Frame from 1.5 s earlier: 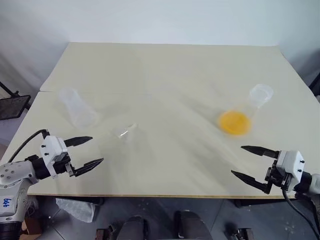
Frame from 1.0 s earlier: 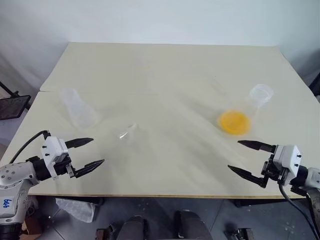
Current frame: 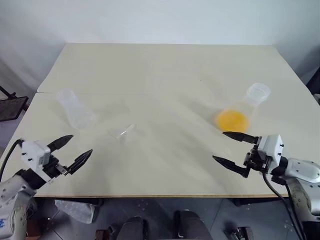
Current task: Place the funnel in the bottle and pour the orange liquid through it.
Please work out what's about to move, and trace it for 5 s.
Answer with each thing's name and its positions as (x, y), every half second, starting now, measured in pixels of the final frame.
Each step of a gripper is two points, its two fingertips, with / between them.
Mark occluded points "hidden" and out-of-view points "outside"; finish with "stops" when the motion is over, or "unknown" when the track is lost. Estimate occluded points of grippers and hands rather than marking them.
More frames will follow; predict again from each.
frosted plastic bottle: (77, 110) (77, 110) (77, 109) (78, 109) (80, 108) (82, 108) (116, 113) (151, 118) (172, 121) stops
clear funnel: (122, 133) (122, 133) (122, 133) (123, 132) (124, 131) (126, 130) stops
large clear flask of orange liquid: (242, 110) (242, 110) (243, 110) (244, 111) (246, 112) (247, 113) stops
left gripper: (74, 136)/(93, 149) (71, 121)/(91, 131) (69, 107)/(90, 113) (65, 101)/(89, 106) (63, 97)/(90, 101) (62, 95)/(89, 97) (107, 100)/(124, 106) (151, 104)/(160, 114) (177, 106)/(181, 120) (170, 103)/(175, 123) (137, 101)/(143, 120)
right gripper: (222, 133)/(212, 155) (216, 129)/(206, 153) (210, 125)/(200, 150) (211, 127)/(200, 150) (212, 127)/(200, 150) (213, 126)/(201, 149) (226, 133)/(211, 155) (239, 140)/(222, 162) (248, 143)/(228, 164) (243, 138)/(223, 159) (231, 134)/(214, 156)

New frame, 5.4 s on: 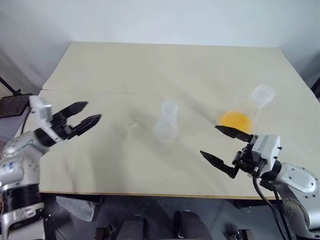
clear funnel: (125, 131) (125, 131) (125, 131) (123, 132) (126, 130) (128, 124) (139, 100) (150, 98) (162, 98) stops
left gripper: (89, 102)/(102, 115) (91, 110)/(105, 123) (99, 116)/(112, 130) (115, 120)/(126, 135) (120, 120)/(129, 132) (126, 122)/(129, 123) (136, 99)/(137, 101) (146, 98)/(147, 100) (157, 99)/(158, 100) stops

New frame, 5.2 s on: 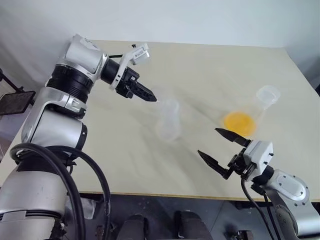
clear funnel: (162, 100) (170, 102) (175, 102) (173, 101) (174, 101) (171, 101) (173, 101) (173, 101) (173, 101) (171, 101) (170, 101)
large clear flask of orange liquid: (249, 113) (249, 112) (248, 111) (247, 111) (248, 111) (246, 110) (248, 110) (249, 110) (249, 107) (246, 107) (243, 106)
left gripper: (156, 99)/(157, 101) (166, 101)/(167, 102) (167, 96)/(168, 100) (148, 82)/(149, 100) (136, 104)/(140, 127) (138, 105)/(146, 128) (139, 104)/(147, 128) (140, 107)/(148, 131) stops
right gripper: (214, 128)/(198, 150) (213, 128)/(196, 149) (213, 129)/(196, 149) (223, 129)/(204, 150) (269, 130)/(242, 143) (291, 124)/(261, 128) (277, 103)/(249, 104) (273, 98)/(246, 99) (273, 94)/(249, 94) (270, 91)/(245, 91) (266, 89)/(241, 88)

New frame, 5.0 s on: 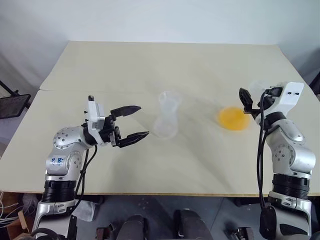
large clear flask of orange liquid: (243, 106) (234, 103) (222, 100) (210, 96) (202, 85) (203, 76) (201, 76) (200, 73) (198, 68) (199, 67) (201, 65)
left gripper: (142, 107)/(150, 132) (141, 108)/(150, 132) (141, 108)/(150, 132) (141, 109)/(150, 133) (143, 107)/(153, 128) (147, 103)/(158, 124) stops
right gripper: (266, 89)/(241, 88) (252, 86)/(228, 90) (234, 81)/(211, 91) (216, 77)/(195, 92) (195, 70)/(187, 93) (189, 65)/(186, 90) (185, 68)/(184, 91) (182, 67)/(184, 91) (180, 63)/(184, 87) stops

